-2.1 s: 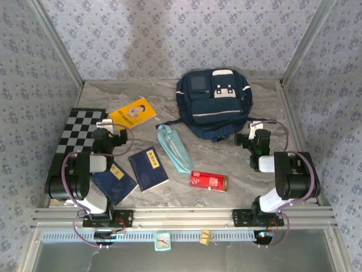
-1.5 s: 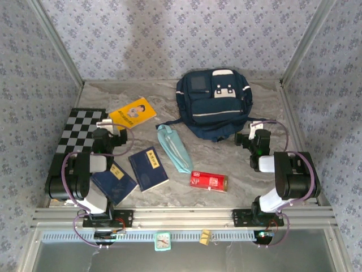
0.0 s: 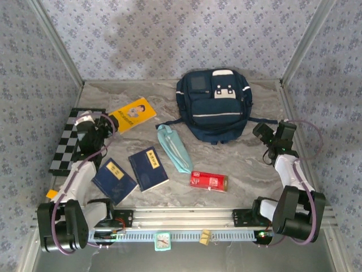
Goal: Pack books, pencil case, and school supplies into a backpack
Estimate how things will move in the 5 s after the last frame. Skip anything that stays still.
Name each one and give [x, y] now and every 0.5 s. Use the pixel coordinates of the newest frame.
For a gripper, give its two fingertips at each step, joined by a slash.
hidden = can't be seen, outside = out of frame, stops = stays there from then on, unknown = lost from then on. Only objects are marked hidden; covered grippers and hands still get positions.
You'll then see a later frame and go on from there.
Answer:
navy backpack: [214, 105] [214, 105] [213, 105] [206, 106] [201, 107] [202, 107] [203, 107] [204, 111] [204, 116] stops
light blue pencil case: [175, 149] [175, 149] [175, 149] [174, 150] [171, 152] [171, 152] [171, 152] [168, 152] [165, 152] stops
left gripper: [116, 120]/[117, 122] [131, 123]/[132, 126] [154, 128]/[155, 131] [159, 124]/[160, 127] [169, 123]/[170, 125] [195, 122]/[195, 125] [201, 119]/[201, 122] [201, 112]/[202, 114] [197, 111]/[198, 114] [196, 128]/[197, 131] [199, 134]/[200, 137]
right gripper: [256, 127]/[255, 130] [238, 120]/[237, 123] [225, 120]/[223, 123] [208, 126]/[207, 128] [202, 120]/[201, 123] [228, 108]/[226, 111] [232, 107]/[231, 111] [232, 119]/[231, 124] [226, 128]/[228, 135] [229, 125]/[234, 136] [233, 125]/[238, 135]

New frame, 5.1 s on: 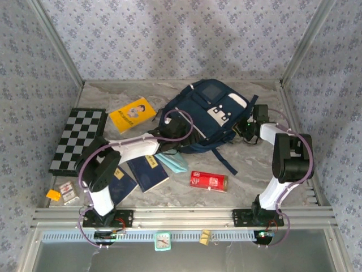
navy backpack: [206, 116] [215, 111] [215, 111] [213, 111] [212, 111] stops
left gripper: [200, 135]/[201, 138] [199, 110]/[200, 113] [187, 113]/[187, 116] [214, 154]/[212, 159] [222, 152]/[216, 159] [220, 146]/[216, 154] [219, 144]/[215, 153] [219, 144]/[215, 153] [219, 144]/[215, 153] [216, 143]/[211, 153] [210, 142]/[206, 152]
right gripper: [234, 125]/[239, 134] [234, 130]/[238, 139] [234, 128]/[237, 138] [232, 128]/[235, 138] [232, 128]/[235, 138] [231, 127]/[234, 137] [230, 126]/[232, 137] [229, 125]/[232, 136] [228, 124]/[231, 135] [229, 123]/[231, 134] [231, 123]/[233, 134]

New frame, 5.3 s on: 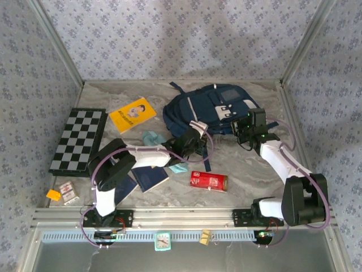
navy backpack: [210, 110] [210, 108] [210, 107] [210, 107] [210, 107] [211, 108] [212, 108] [212, 109] [214, 109] [202, 108] [202, 109]
left gripper: [206, 142]/[203, 152] [199, 141]/[195, 150] [206, 134]/[203, 141] [206, 135]/[203, 142] [206, 136]/[203, 143] [202, 137]/[199, 144] [200, 138]/[197, 144] stops
right gripper: [232, 123]/[235, 134] [238, 115]/[239, 124] [239, 109]/[246, 125] [228, 117]/[233, 130] [216, 125]/[221, 135] [222, 123]/[227, 134] [222, 124]/[228, 136] [212, 129]/[219, 144] [223, 131]/[227, 139] [231, 118]/[236, 127] [216, 123]/[224, 137]

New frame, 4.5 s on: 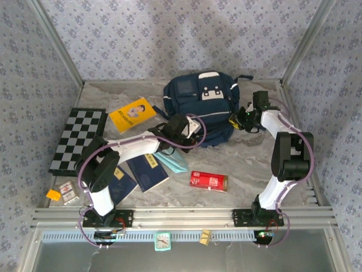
left gripper: [198, 138]/[196, 143] [199, 137]/[196, 142] [199, 137]/[197, 141] [192, 133]/[189, 138] [177, 124]/[176, 128] [170, 116]/[170, 119] [162, 111]/[162, 114] [144, 103]/[144, 106] [131, 96]/[132, 100] [131, 98]/[133, 103] [133, 112]/[135, 117]
right gripper: [231, 118]/[236, 127] [216, 123]/[224, 137] [211, 128]/[218, 139] [218, 127]/[222, 135] [223, 125]/[228, 134] [220, 124]/[224, 132] [215, 121]/[217, 127] [194, 122]/[195, 127] [178, 122]/[178, 127] [178, 121]/[178, 126] [176, 124]/[176, 129]

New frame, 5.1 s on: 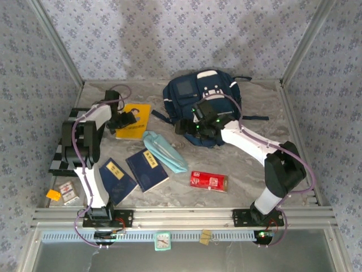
light blue pencil case: [165, 152] [165, 152] [166, 150] [170, 143] stops
left gripper: [134, 116]/[136, 120] [119, 120]/[121, 125] [113, 120]/[115, 125] [117, 120]/[119, 126] [127, 124]/[128, 130] [123, 126]/[125, 132] [121, 126]/[124, 131] [128, 126]/[130, 132] stops
right gripper: [176, 125]/[176, 130] [140, 138]/[140, 143] [131, 138]/[131, 143] [140, 121]/[140, 126] [138, 125]/[139, 130] [138, 125]/[139, 130] [138, 126]/[139, 131] [139, 126]/[140, 131] [138, 126]/[139, 131] [138, 127]/[139, 130] [136, 124]/[136, 126]

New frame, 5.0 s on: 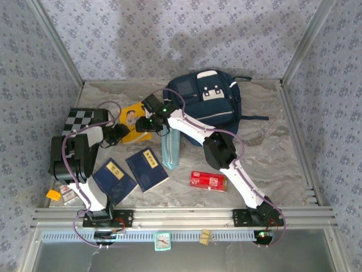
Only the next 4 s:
yellow book: [135, 122] [135, 122] [137, 120] [146, 114] [150, 107] [149, 107] [146, 95] [149, 97] [158, 96]
left gripper: [127, 128]/[128, 131] [127, 128]/[128, 131] [124, 121]/[125, 127] [121, 109]/[118, 122] [127, 102]/[120, 123] [138, 99]/[132, 125] [135, 99]/[132, 117] [138, 101]/[137, 108] [145, 98]/[144, 103]
right gripper: [136, 124]/[136, 126] [140, 122]/[141, 125] [141, 117]/[142, 119] [146, 106]/[147, 109] [157, 103]/[158, 106] [163, 103]/[164, 106] [170, 104]/[171, 107] [171, 106]/[179, 112] [170, 98]/[184, 111]

